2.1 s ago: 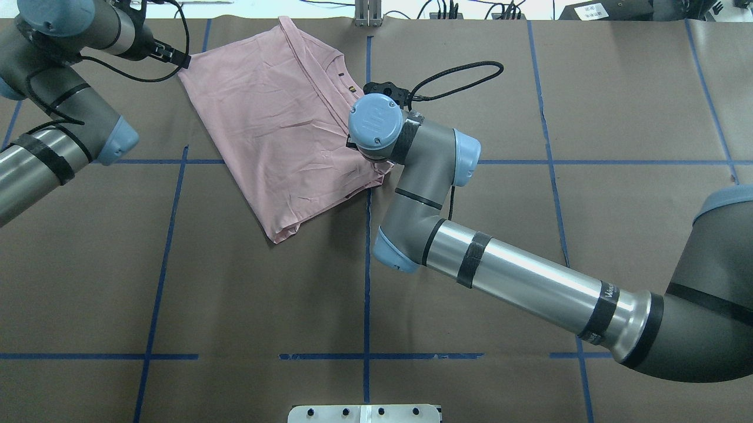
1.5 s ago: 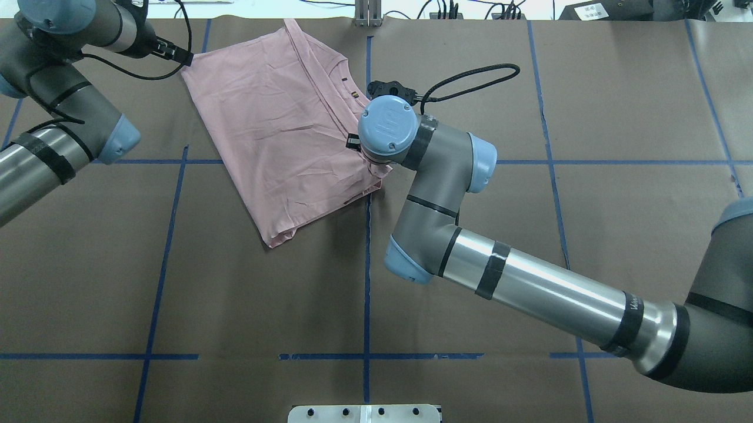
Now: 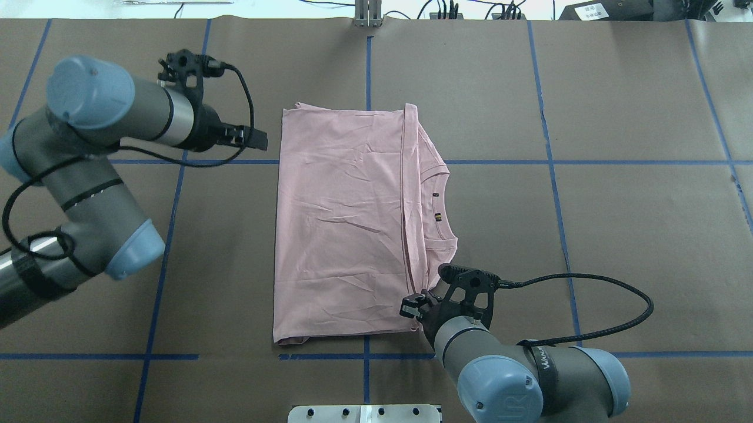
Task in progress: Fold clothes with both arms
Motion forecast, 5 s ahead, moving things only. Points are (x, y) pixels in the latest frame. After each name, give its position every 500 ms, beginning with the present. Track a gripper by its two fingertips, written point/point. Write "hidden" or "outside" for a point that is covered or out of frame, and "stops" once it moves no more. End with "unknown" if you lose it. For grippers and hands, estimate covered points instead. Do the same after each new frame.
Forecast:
pink shirt: (359, 223) (359, 223) (359, 223) (359, 223) (359, 223) (359, 223) (360, 225) (362, 258) (363, 271) (363, 257) (363, 250)
robot's left gripper: (225, 142)/(265, 146) (239, 257)/(281, 256) (264, 326)/(292, 323) (269, 336)/(291, 334) (272, 337)/(295, 334) (278, 336)/(293, 334) (286, 335)/(286, 335) (286, 353)/(287, 353) (287, 353)/(288, 353) (287, 284)/(288, 284) (284, 227)/(285, 227)
robot's right gripper: (424, 294)/(426, 294) (424, 295)/(426, 295) (424, 295)/(426, 295) (424, 295)/(426, 295) (423, 295)/(425, 295) (423, 295)/(425, 295) (425, 295)/(427, 295) (434, 305)/(437, 305) (443, 318)/(445, 319) (427, 255)/(430, 256) (419, 203)/(422, 204)

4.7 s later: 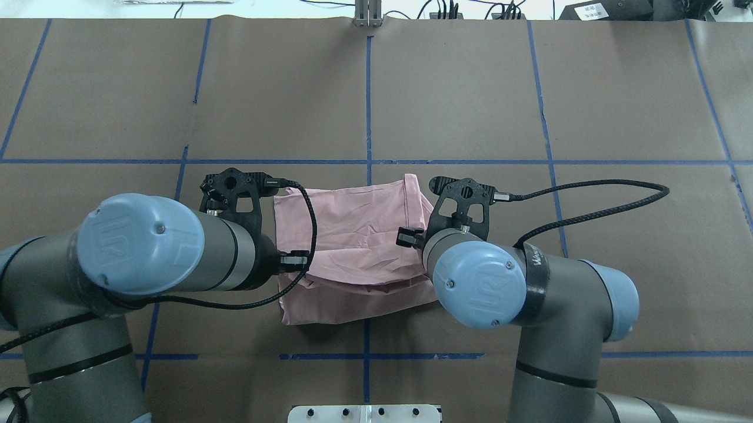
robot's left gripper: (287, 265)/(287, 265) (274, 196)/(286, 196) (225, 127)/(266, 135) (221, 121)/(265, 130) (217, 120)/(261, 131) (145, 94)/(188, 115) outside/(10, 86) outside outside outside outside
robot's right gripper: (428, 236)/(431, 236) (408, 178)/(421, 181) (418, 119)/(455, 122) (419, 114)/(460, 118) (458, 108)/(503, 109) (582, 103)/(629, 94) outside outside outside outside outside

